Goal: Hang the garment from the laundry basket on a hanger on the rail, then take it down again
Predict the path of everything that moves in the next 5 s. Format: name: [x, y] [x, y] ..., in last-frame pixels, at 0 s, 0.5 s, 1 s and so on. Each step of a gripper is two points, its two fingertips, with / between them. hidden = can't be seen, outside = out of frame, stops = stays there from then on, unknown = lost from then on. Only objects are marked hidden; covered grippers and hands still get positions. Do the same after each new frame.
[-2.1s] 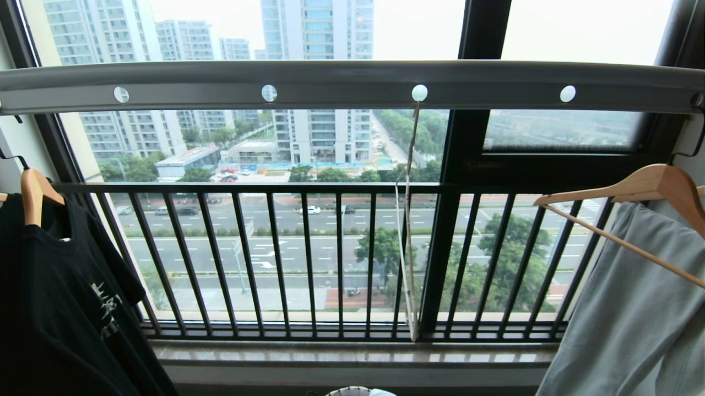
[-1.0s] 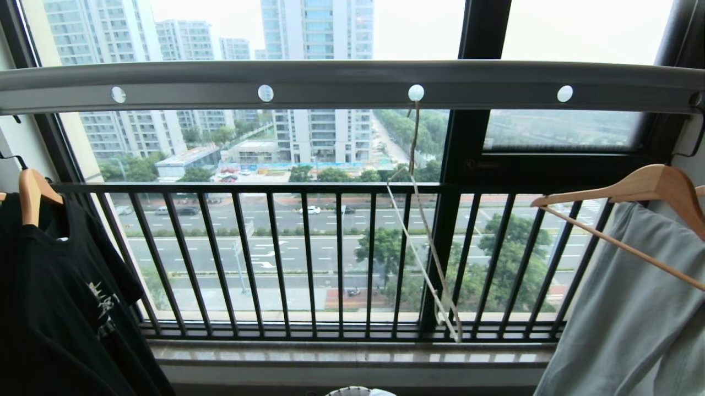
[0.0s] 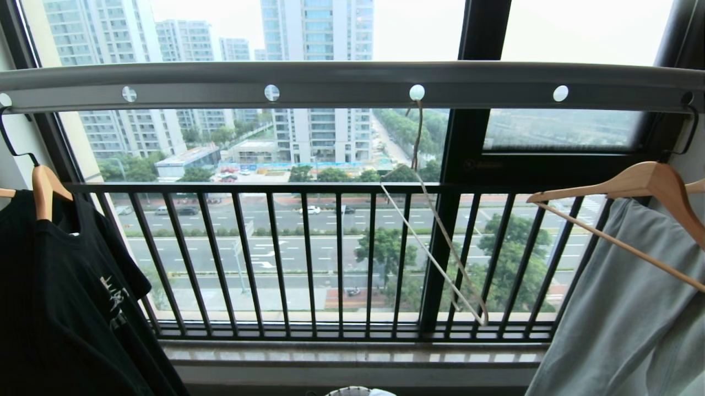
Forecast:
white wire hanger: [432, 221] [432, 223] [440, 225] [431, 224] [433, 220] [432, 218] [430, 217] [424, 215] [409, 215] [415, 211] [427, 211]
robot's right gripper: outside [616, 172]/[617, 172] [508, 180]/[510, 180] [437, 222]/[478, 206] [406, 241]/[459, 216] [395, 251]/[445, 220] [399, 246]/[446, 214] [407, 243]/[436, 222] [418, 237]/[420, 236] [423, 231]/[425, 230] [433, 228]/[434, 227]

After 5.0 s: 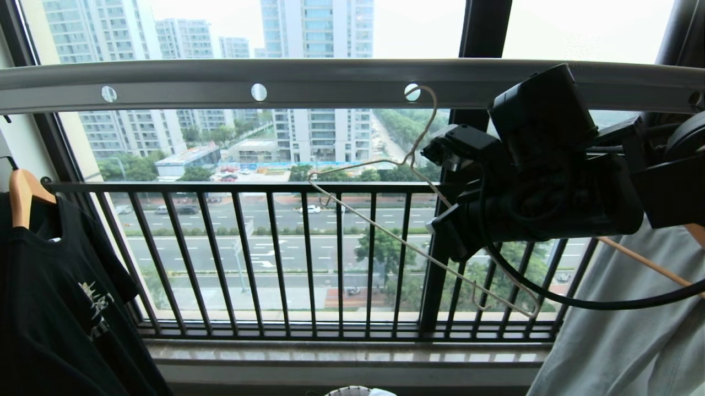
white wire hanger: [427, 211] [436, 208] [444, 210] [446, 213] [442, 206] [439, 203] [468, 214] [488, 221] [501, 226] [514, 231] [515, 235]
robot's right gripper: [433, 228]/[434, 227] [441, 224]/[443, 223] [451, 225]/[453, 224] [457, 239]/[459, 237] [447, 223]/[449, 222] [444, 222]/[446, 221] [464, 230]/[467, 229] [502, 263]/[504, 262] [519, 261]/[522, 260] [517, 250]/[520, 249] [515, 252]/[517, 251]

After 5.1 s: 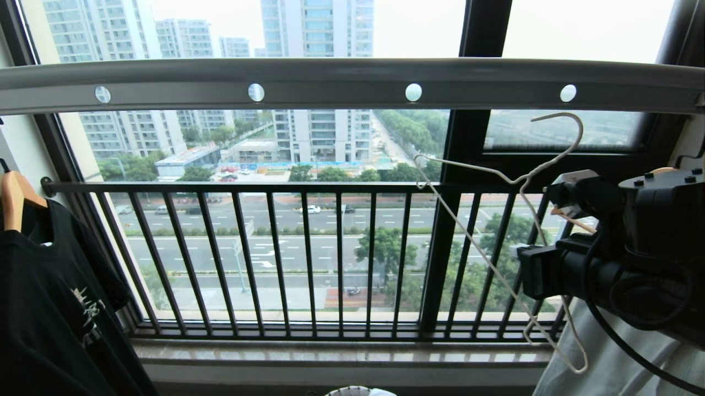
red shirt: hidden hidden hidden hidden hidden hidden hidden hidden [334, 384] [331, 377] [329, 370]

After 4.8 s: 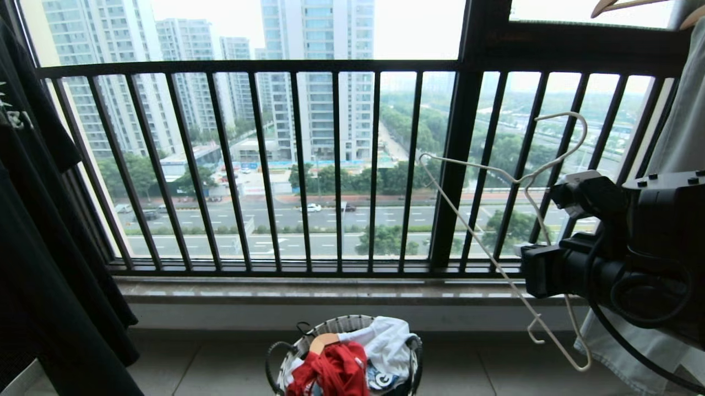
white wire hanger: [518, 233] [518, 231] [519, 231] [519, 231] [520, 230] [522, 229] [524, 227] [526, 225] [529, 223] [532, 220] [534, 218]
red shirt: [329, 372] [329, 367] [329, 367] [329, 367] [329, 364] [329, 359] [329, 353] [328, 347] [327, 342] [327, 339] [326, 335]
robot's right gripper: [518, 251]/[521, 250] [519, 250]/[521, 249] [519, 249]/[521, 249] [518, 249]/[521, 249] [519, 249]/[522, 248] [520, 248]/[522, 248] [523, 246]/[525, 245] [524, 244]/[527, 243] [527, 243]/[530, 242] stops

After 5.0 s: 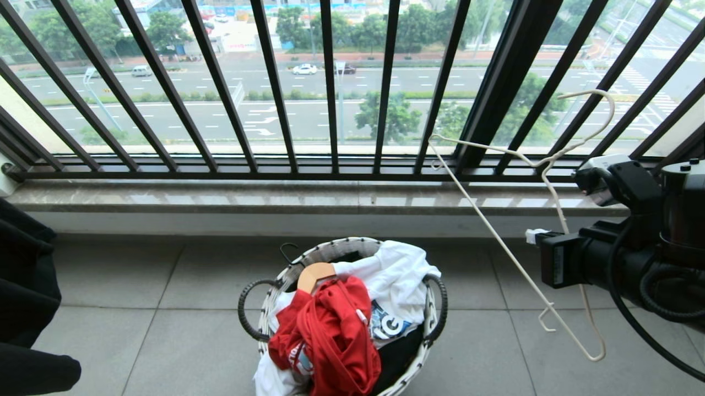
white wire hanger: [534, 218] [538, 213] [541, 210] [545, 195] [542, 164] [529, 165] [536, 159] [539, 156] [540, 154] [542, 152] [546, 151]
robot's left gripper: outside outside [21, 388]/[24, 389] [152, 261]/[154, 262] [245, 270]/[247, 271] [287, 319]/[316, 326] [296, 328]/[339, 333] [301, 331]/[331, 334] [299, 318]/[302, 319] [305, 304]/[307, 305] [290, 349]/[292, 351]
robot's right gripper: [531, 238]/[533, 238] [533, 236]/[536, 235] [535, 233]/[538, 233] [540, 221]/[543, 220] [532, 196]/[535, 196] [524, 194]/[527, 193] [531, 189]/[534, 188] [535, 186]/[538, 185] [535, 185]/[538, 185] stops

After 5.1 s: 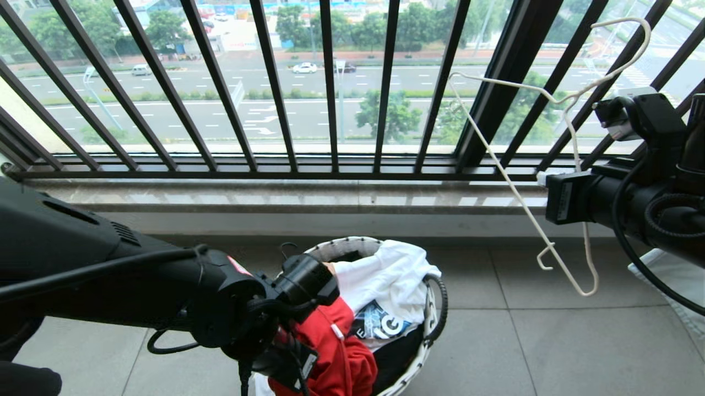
robot's left gripper: [290, 361]/[293, 362] [286, 371]/[300, 381] [273, 357]/[310, 384] [262, 338]/[309, 368] [281, 325]/[333, 344] [278, 337]/[325, 354] [305, 335]/[310, 336] [326, 286]/[328, 286] [341, 306]/[344, 307] [346, 362]/[349, 363] [336, 363]/[358, 375]

